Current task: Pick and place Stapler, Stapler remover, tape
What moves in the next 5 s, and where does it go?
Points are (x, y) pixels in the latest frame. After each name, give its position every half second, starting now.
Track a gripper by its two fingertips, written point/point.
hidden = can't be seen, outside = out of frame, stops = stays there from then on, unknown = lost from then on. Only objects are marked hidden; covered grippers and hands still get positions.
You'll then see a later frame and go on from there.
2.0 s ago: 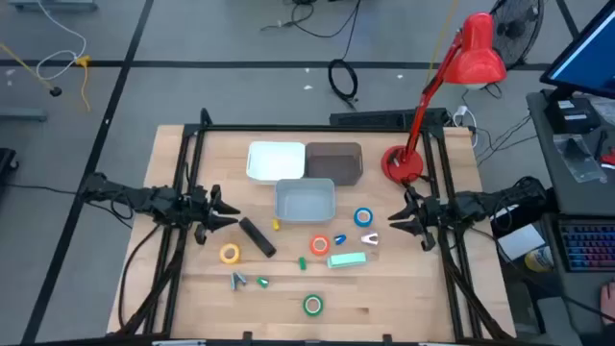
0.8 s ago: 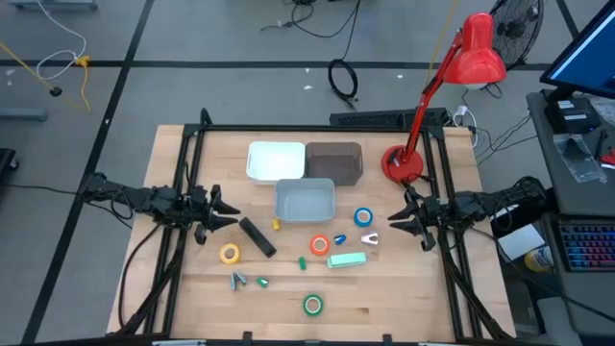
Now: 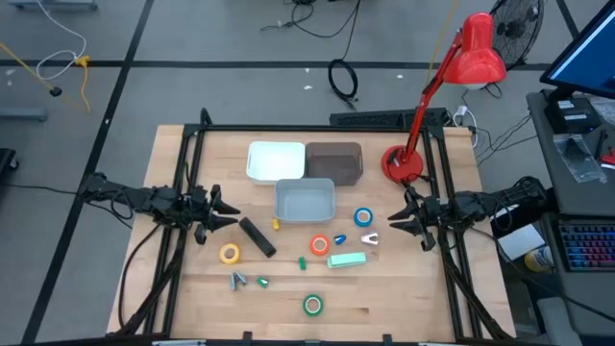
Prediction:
robot's left gripper: (240, 214)/(238, 221) (240, 213)/(238, 221) (240, 207)/(238, 214) (245, 214)/(243, 221) (285, 227)/(286, 228) (280, 211)/(284, 209) (248, 231)/(256, 227) (242, 233)/(250, 228) (242, 230)/(250, 225) (238, 236)/(246, 230) (235, 235)/(243, 230)

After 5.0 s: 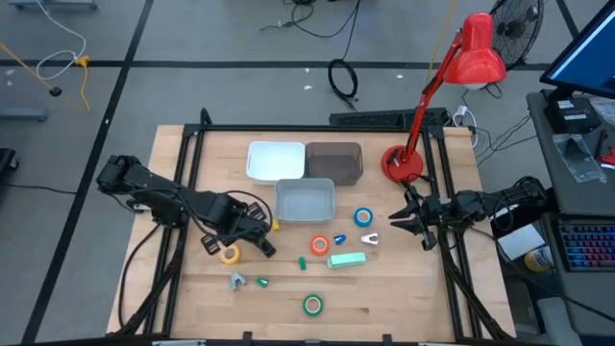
robot's left gripper: (235, 235)/(243, 230) (237, 231)/(245, 227) (236, 228)/(249, 224) (244, 240)/(261, 232) (251, 245)/(266, 234) (251, 248)/(266, 238) (252, 248)/(266, 238) (255, 250)/(265, 243) (255, 251)/(262, 246) (252, 243)/(259, 238) (261, 224)/(270, 222)

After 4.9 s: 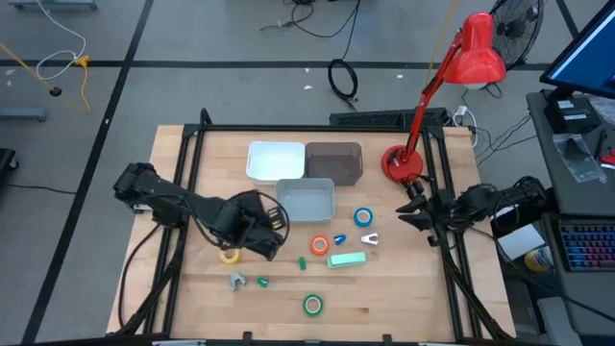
black stapler: (261, 239) (283, 215) (294, 204) (304, 192) (308, 183) stops
robot's left gripper: (257, 227)/(266, 224) (284, 213)/(292, 214) (296, 200)/(302, 205) (290, 195)/(295, 203) (288, 184)/(292, 192) (287, 179)/(290, 188) (288, 179)/(290, 188) stops
robot's right gripper: (395, 219)/(393, 214) (386, 222)/(385, 216) (364, 195)/(365, 190) (343, 189)/(344, 184) (326, 190)/(327, 176) (318, 192)/(317, 175) (315, 189)/(316, 171) (316, 189)/(316, 171) (314, 188)/(314, 172) (315, 187)/(315, 175) (318, 186)/(319, 172)

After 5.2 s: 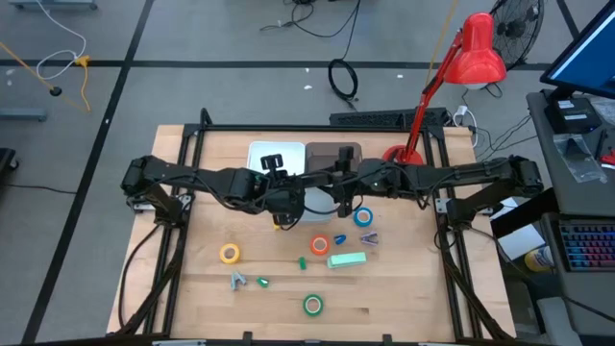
black stapler: (311, 180) (311, 180) (311, 181) (313, 179) (321, 169) (328, 160) (332, 155) stops
robot's left gripper: (292, 178)/(294, 187) (293, 177)/(295, 186) (294, 178)/(295, 187) (294, 172)/(297, 192) (285, 159)/(290, 180) (270, 171)/(281, 191) (261, 193)/(276, 208) (250, 192)/(265, 202) (249, 191)/(264, 202) (249, 195)/(264, 207) (255, 198)/(269, 211)
robot's right gripper: (317, 185)/(318, 171) (316, 184)/(317, 172) (317, 184)/(317, 173) (318, 180)/(318, 170) (332, 165)/(333, 156) (342, 156)/(344, 148) (341, 158)/(343, 150) stops

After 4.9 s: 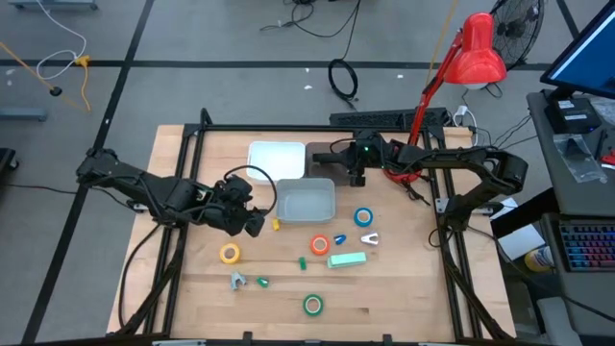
black stapler: (333, 159) (333, 159) (334, 174) stops
robot's left gripper: (255, 198)/(268, 211) (256, 198)/(269, 211) (256, 198)/(270, 211) (256, 199)/(270, 211) (256, 199)/(270, 211) (256, 198)/(270, 211) (251, 198)/(265, 212) (248, 204)/(261, 218) (250, 199)/(263, 214) (253, 184)/(266, 199) (242, 182)/(251, 196)
robot's right gripper: (340, 162)/(341, 153) (340, 162)/(341, 153) (340, 162)/(342, 148) (337, 164)/(339, 149) (359, 204)/(357, 191) (369, 247)/(364, 235) (361, 261)/(355, 248) (357, 263)/(353, 249) (357, 264)/(354, 251) (357, 258)/(355, 251) (366, 261)/(365, 254)

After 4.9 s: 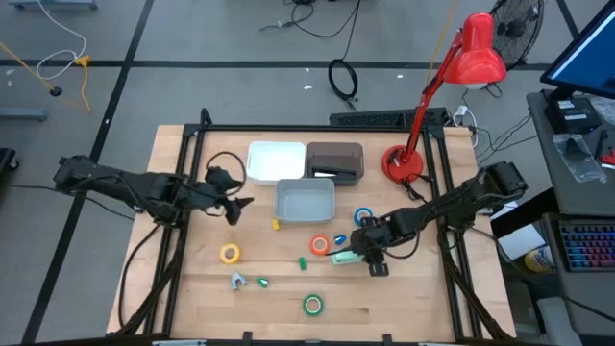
mint green stapler: (351, 256) (353, 241) (342, 186) (334, 156) (336, 159) stops
robot's right gripper: (363, 260)/(362, 252) (363, 247)/(363, 239) (355, 175)/(356, 168) (341, 159)/(342, 151) (344, 163)/(344, 156) (344, 163)/(344, 156) (344, 163)/(344, 156) (345, 166)/(345, 159) (345, 166)/(345, 155) (340, 159)/(341, 144) (337, 181)/(340, 169)

